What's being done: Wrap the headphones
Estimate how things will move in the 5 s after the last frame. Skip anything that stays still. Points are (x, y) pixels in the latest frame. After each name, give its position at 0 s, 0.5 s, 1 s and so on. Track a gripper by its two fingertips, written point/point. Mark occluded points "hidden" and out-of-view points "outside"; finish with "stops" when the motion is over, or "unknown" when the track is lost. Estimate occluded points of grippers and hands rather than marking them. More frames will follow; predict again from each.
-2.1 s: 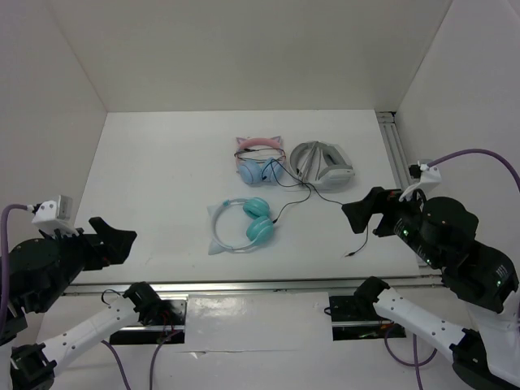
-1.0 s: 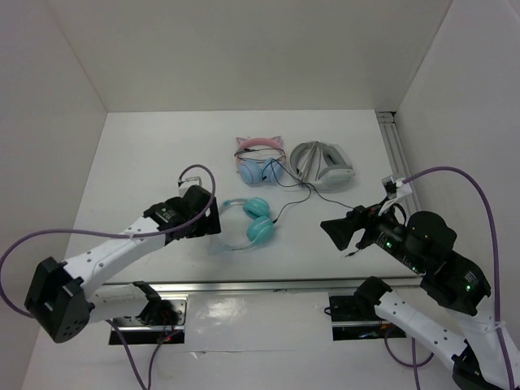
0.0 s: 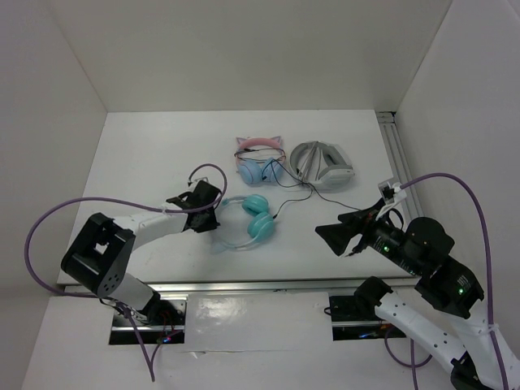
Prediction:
teal cat-ear headphones with black cable: (247, 222) (229, 216) (187, 199) (187, 197) (185, 195) (178, 191) (177, 188) (188, 196) (228, 247) (246, 270) (254, 292)
robot's left gripper: (211, 227)/(213, 227) (188, 218)/(190, 218) (120, 187)/(122, 187) (139, 187)/(141, 187) (138, 189)/(140, 190) (124, 187)/(127, 187) (114, 185)/(116, 185) (147, 193)/(149, 193) (197, 220)/(199, 221) (222, 235)/(223, 237) (235, 255)/(236, 257)
robot's right gripper: (316, 226)/(337, 215) (301, 228)/(318, 214) (293, 220)/(304, 191) (275, 223)/(278, 196) (239, 235)/(241, 222) (236, 238)/(238, 231) (240, 238)/(240, 238) (264, 233)/(264, 233) (297, 213)/(297, 213) (290, 213)/(290, 213) (281, 210)/(281, 210)

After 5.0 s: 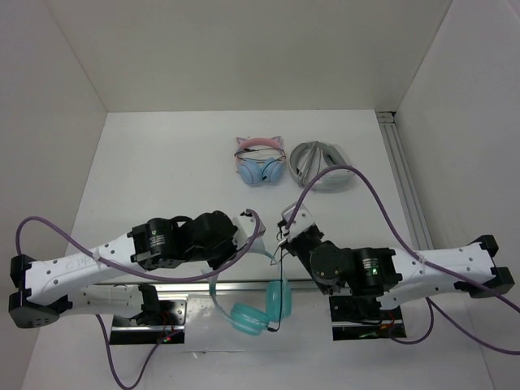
teal cat-ear headphones with black cable: (254, 292) (253, 290) (248, 285) (250, 278) (239, 241) (191, 173) (180, 156) (196, 156) (208, 170) (230, 208) (245, 249)
robot's left gripper: (234, 254)/(235, 256) (233, 253)/(234, 254) (223, 241)/(224, 243) (228, 234)/(229, 236) (207, 207)/(208, 208) (151, 180)/(153, 180) (137, 169)/(139, 168) (150, 159)/(152, 158) (166, 167)/(168, 167) (186, 199)/(188, 200) (211, 221)/(213, 222)
robot's right gripper: (283, 212)/(283, 212) (270, 210)/(270, 210) (261, 226)/(261, 226) (237, 245)/(243, 237) (221, 251)/(226, 243) (231, 267)/(231, 267) (224, 300)/(224, 299) (224, 303)/(224, 303) (227, 298)/(227, 298) (245, 246)/(245, 246) (274, 197)/(274, 197)

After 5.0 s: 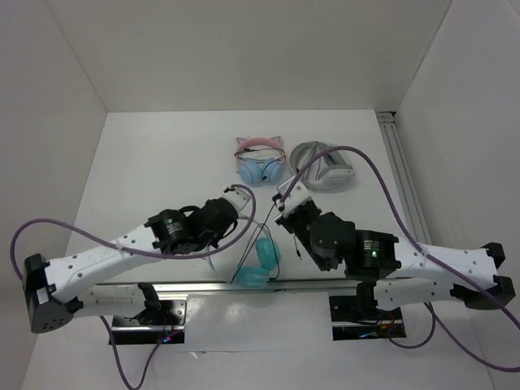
teal cat-ear headphones with black cable: (247, 253) (241, 268) (234, 253) (230, 215) (224, 197) (222, 197) (220, 195) (220, 197) (217, 198) (211, 192) (219, 215)
robot's left gripper: (214, 225)/(216, 227) (221, 236)/(222, 238) (198, 215)/(200, 216) (187, 191)/(189, 192) (175, 184)/(177, 184) (174, 185)/(176, 185) (173, 184)/(175, 185) (173, 185)/(175, 186) (167, 189)/(169, 189) (166, 193)/(168, 193) (174, 210)/(177, 210)
robot's right gripper: (280, 191)/(280, 191) (284, 183)/(284, 183) (253, 216)/(253, 216) (229, 243)/(230, 242) (227, 253)/(228, 250) (223, 259)/(225, 255) (222, 263)/(226, 253) (216, 244)/(233, 225) (215, 238)/(215, 238) (215, 273)/(215, 273) (221, 275)/(221, 275)

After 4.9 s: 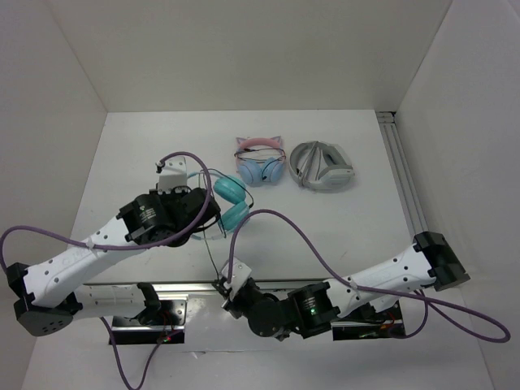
teal cat-ear headphones with black cable: (216, 203) (226, 250) (236, 256) (245, 250) (242, 248) (246, 250) (250, 254) (248, 254) (244, 256) (236, 263) (237, 263)
robot's left gripper: (169, 204)/(172, 204) (190, 228)/(192, 228) (208, 239)/(209, 241) (212, 226)/(214, 228) (210, 225)/(212, 226) (214, 226)/(216, 227) (222, 229)/(223, 230) (220, 230)/(222, 231) (217, 225)/(219, 226) (207, 237)/(209, 238) (210, 237)/(211, 238)
robot's right gripper: (214, 282)/(214, 282) (236, 271)/(236, 271) (258, 260)/(258, 260) (258, 221)/(259, 221) (245, 213)/(245, 212) (252, 213)/(252, 212) (256, 213)/(257, 212) (261, 208)/(263, 204) (265, 203)/(270, 196) (281, 188)/(296, 174) (283, 180)/(301, 168)

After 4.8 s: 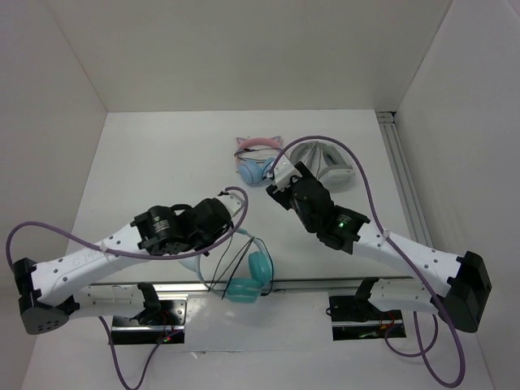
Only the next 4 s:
teal cat-ear headphones with black cable: (234, 266) (243, 258) (247, 258) (259, 242) (262, 215) (262, 220) (264, 214) stops
robot's left gripper: (207, 237)/(209, 238) (214, 230)/(215, 231) (219, 228)/(220, 229) (229, 217)/(231, 218) (228, 198)/(230, 199) (229, 212)/(230, 212) (214, 216)/(238, 215) (196, 206)/(223, 207) (122, 221)/(150, 220)
robot's right gripper: (282, 185)/(299, 171) (276, 182)/(296, 168) (277, 181)/(298, 168) (283, 178)/(307, 165) (299, 160)/(332, 152) (303, 176)/(333, 166) (302, 182)/(331, 171) (305, 179)/(334, 171) (351, 207)/(380, 203)

